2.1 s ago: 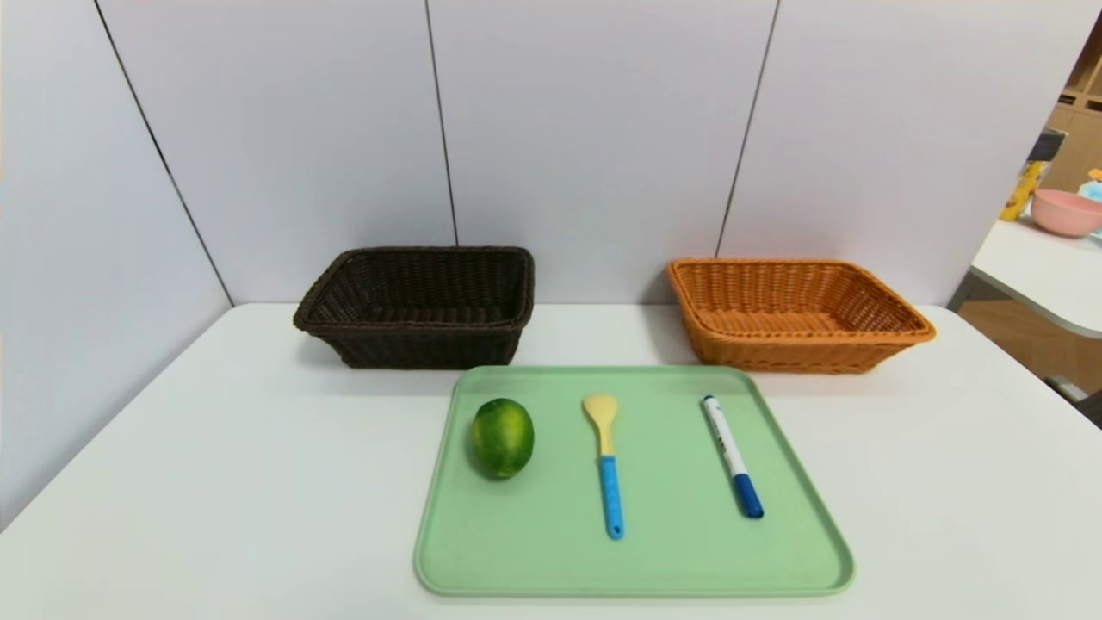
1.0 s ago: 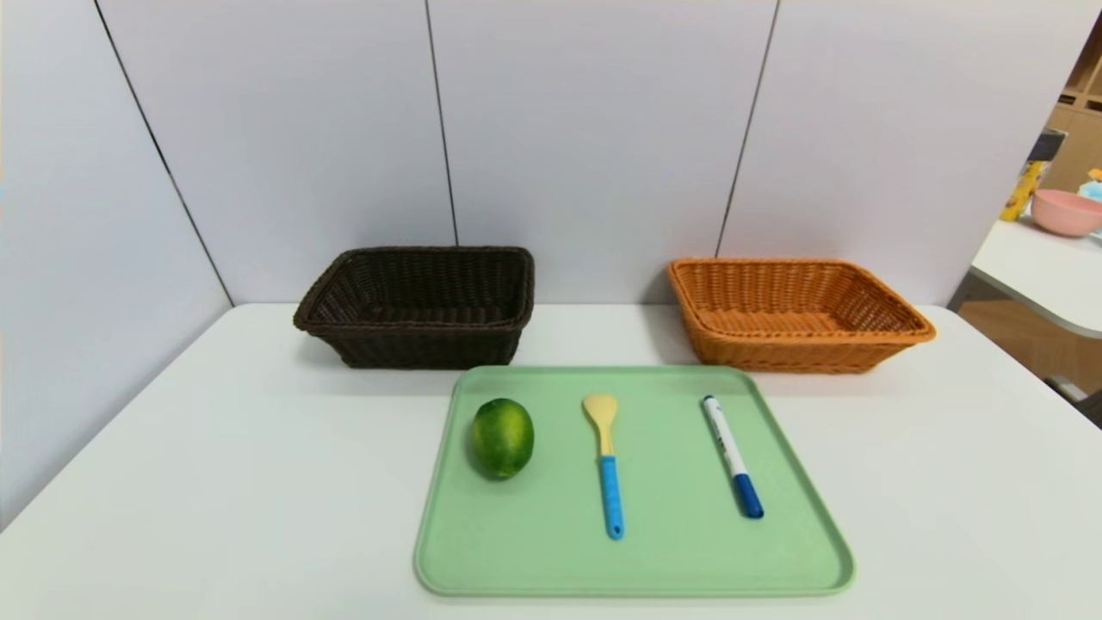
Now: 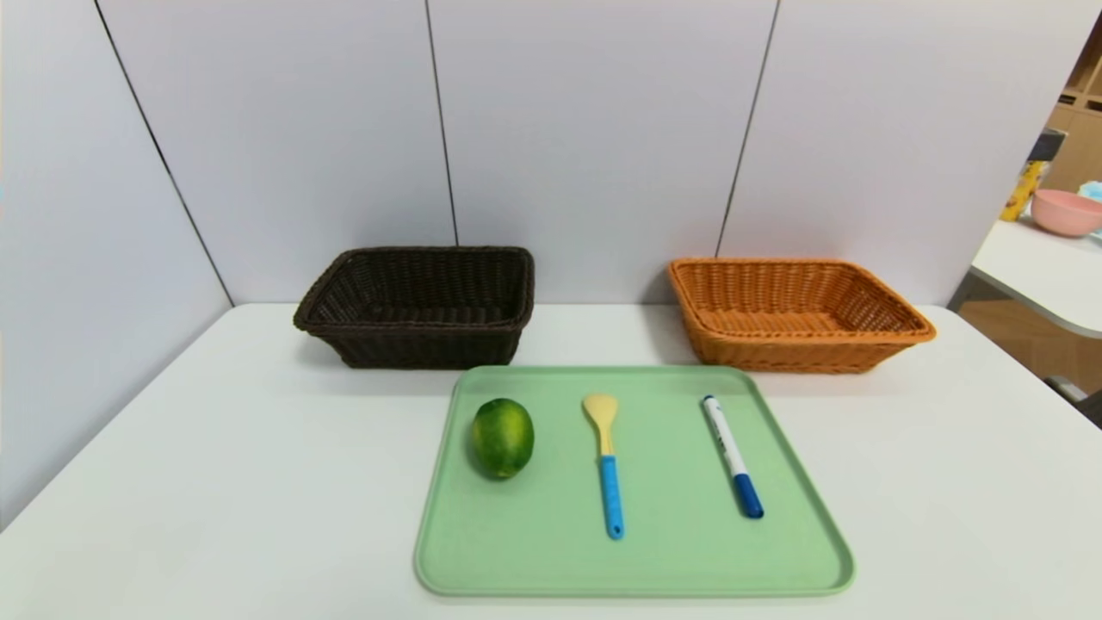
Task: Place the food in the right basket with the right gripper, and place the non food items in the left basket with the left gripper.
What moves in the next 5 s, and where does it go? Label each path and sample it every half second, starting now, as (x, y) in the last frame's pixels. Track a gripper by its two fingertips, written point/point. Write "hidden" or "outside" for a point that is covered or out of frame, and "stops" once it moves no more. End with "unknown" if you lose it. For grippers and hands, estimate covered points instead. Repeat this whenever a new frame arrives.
robot's left gripper: outside (37, 535)/(142, 615) (250, 476)/(312, 581) (412, 444)/(475, 548) (510, 418)/(610, 493) (576, 459)/(681, 518) (585, 439)/(681, 488) (592, 435)/(687, 462) (554, 426)/(644, 451) (538, 422)/(625, 447) (542, 427)/(629, 453)

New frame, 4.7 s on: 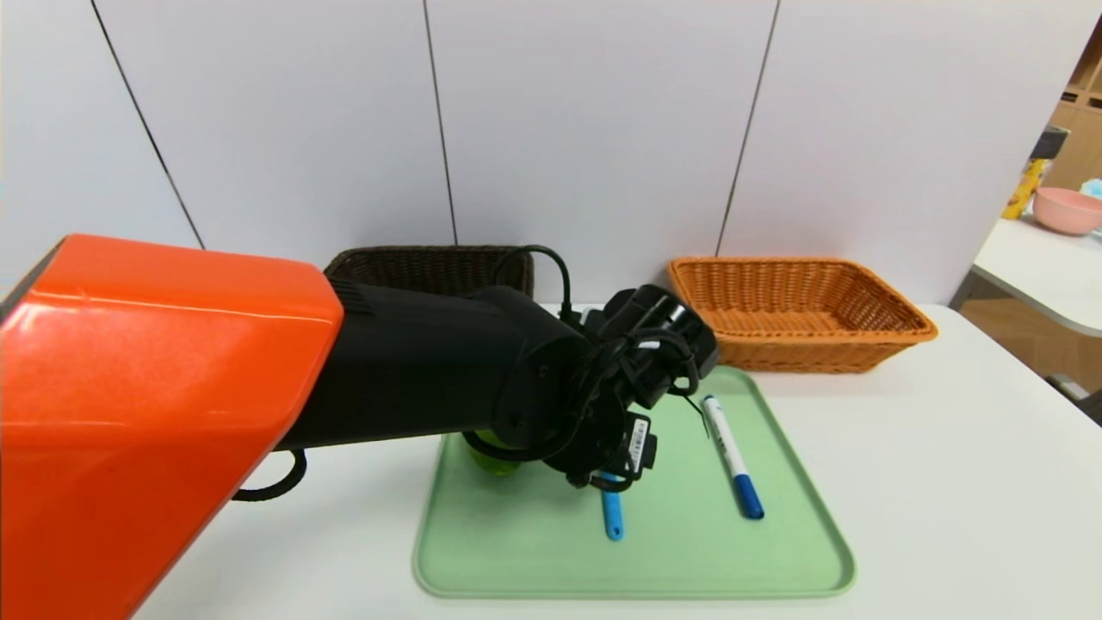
robot's left gripper: (539, 421)/(626, 446) (552, 435)/(638, 462) (557, 435)/(644, 459) (551, 427)/(638, 442) (549, 444)/(637, 457) (551, 449)/(638, 463) (550, 452)/(637, 465) (551, 456)/(638, 464) (551, 456)/(638, 462) (564, 459)/(623, 464) (591, 462)/(597, 462)

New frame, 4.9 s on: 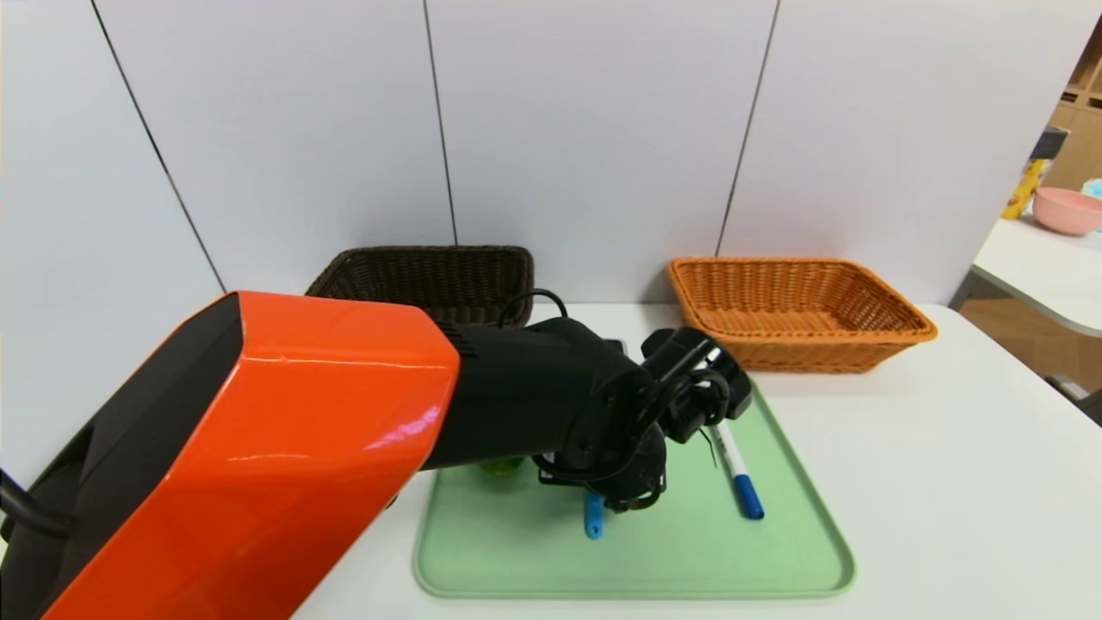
yellow spatula with blue handle: (598, 462) (596, 462) (572, 388) (521, 336) (466, 288) (414, 244) (407, 263) (399, 282) (405, 309) (419, 331) (420, 331)
robot's left gripper: (588, 461)/(600, 462) (589, 461)/(596, 461) (574, 393)/(582, 394) (505, 293)/(512, 292) (461, 241)/(467, 238) (422, 246)/(426, 242) (414, 269)/(418, 265) (409, 287)/(413, 283) (396, 299)/(421, 271) (388, 277)/(440, 241) (461, 274)/(541, 261)

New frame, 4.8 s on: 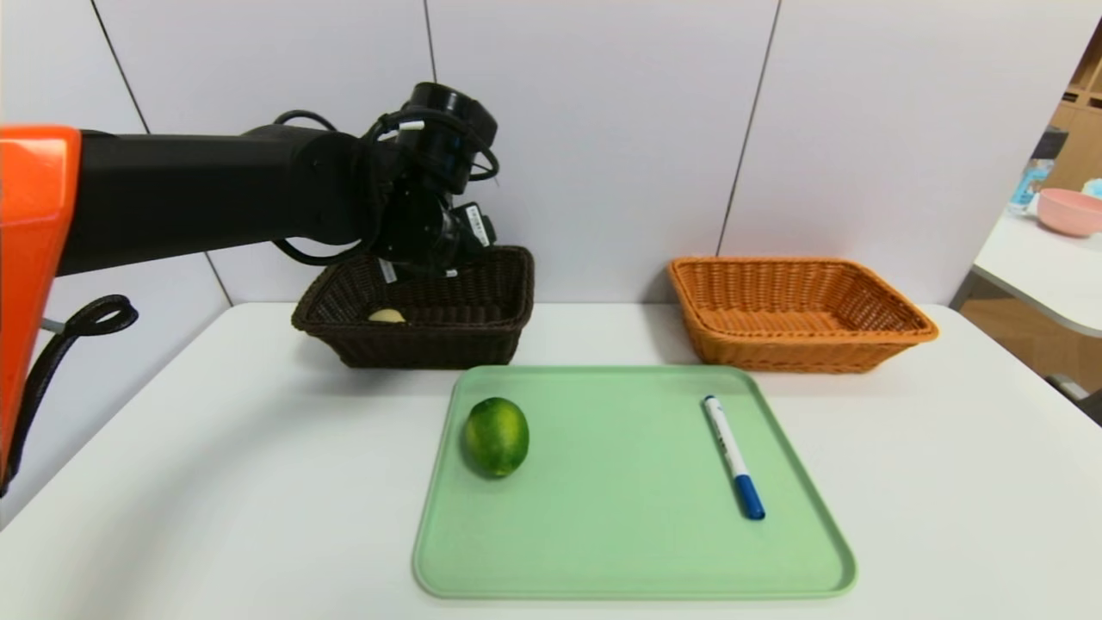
robot's left gripper: (417, 267)/(488, 245) (523, 316)/(618, 320) (598, 360)/(700, 384) (665, 391)/(766, 417) (680, 414)/(774, 448) (678, 424)/(768, 463) (675, 430)/(763, 469) (666, 417)/(755, 450) (658, 412)/(749, 429) (661, 416)/(750, 437) (647, 410)/(732, 431)

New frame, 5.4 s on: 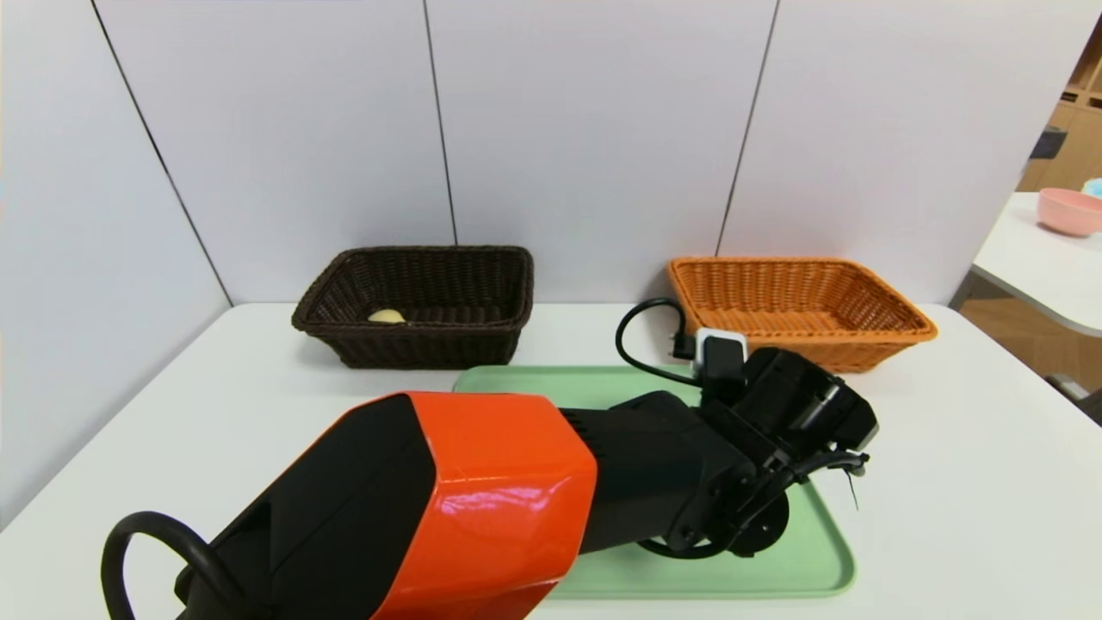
white marker with blue cap: hidden (733, 458) (733, 458) (727, 458) (723, 458) hidden (532, 301) (462, 273) (435, 273) (434, 290) (439, 302)
robot's left gripper: (648, 414)/(733, 431) (657, 419)/(744, 435) (656, 428)/(741, 445) (675, 436)/(718, 444) (692, 439)/(700, 441) (647, 397)/(655, 399) (547, 300)/(554, 299) (451, 250)/(458, 248) (436, 257)/(442, 254) (429, 286)/(434, 282) (426, 294)/(431, 291)

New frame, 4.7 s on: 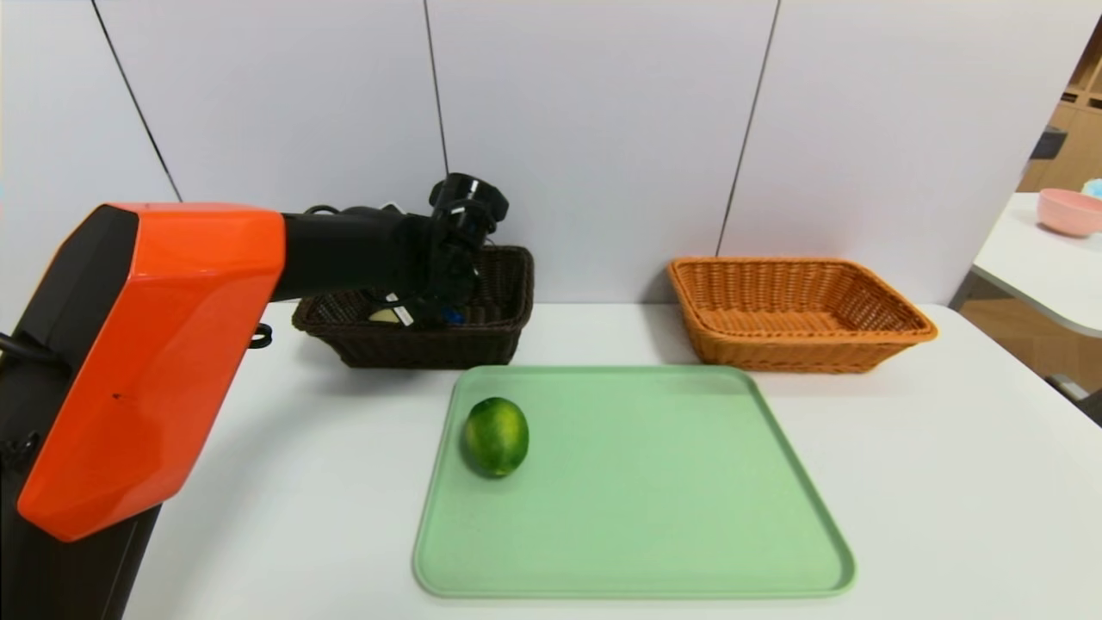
white marker with blue cap: (434, 298) (444, 306) (454, 314) (462, 320) stops
robot's left gripper: (427, 293)/(432, 289) (423, 295)/(437, 285) (404, 291)/(445, 262) (303, 259)/(378, 229) (113, 278)/(241, 261) outside/(81, 427) outside/(48, 589) outside outside outside outside

